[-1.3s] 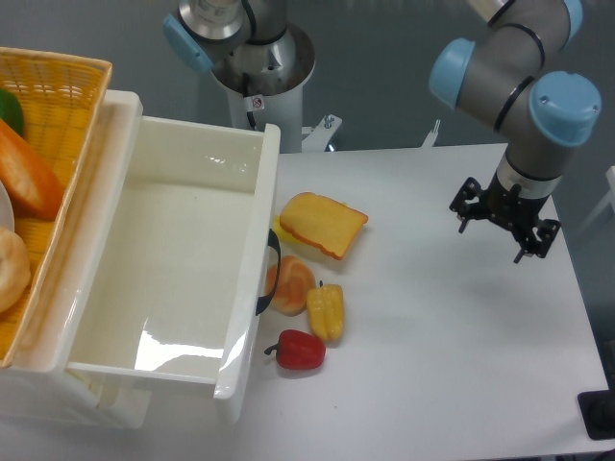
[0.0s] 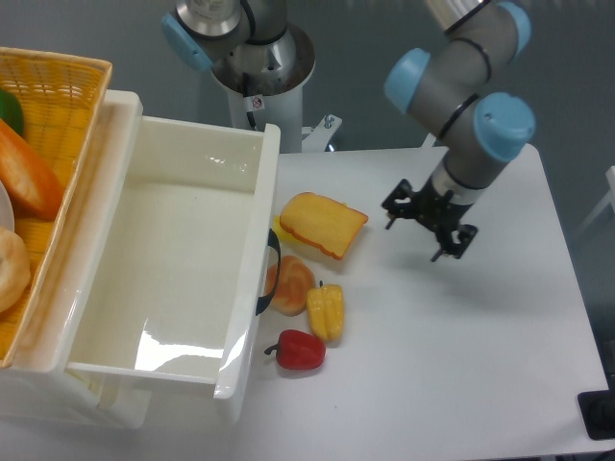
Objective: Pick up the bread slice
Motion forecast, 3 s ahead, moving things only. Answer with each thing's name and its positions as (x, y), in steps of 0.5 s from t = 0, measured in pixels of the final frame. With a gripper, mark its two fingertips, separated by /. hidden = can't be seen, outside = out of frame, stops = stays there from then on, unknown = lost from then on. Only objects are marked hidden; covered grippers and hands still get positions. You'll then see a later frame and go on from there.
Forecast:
bread slice: (323, 225) (323, 225) (323, 225) (323, 225) (321, 224) (319, 223) (334, 230)
gripper: (436, 255)/(394, 226) (388, 258)/(350, 225) (362, 264)/(328, 229) (354, 261)/(322, 226) (347, 248)/(331, 229) (341, 240)/(339, 238) (370, 240)/(370, 240)

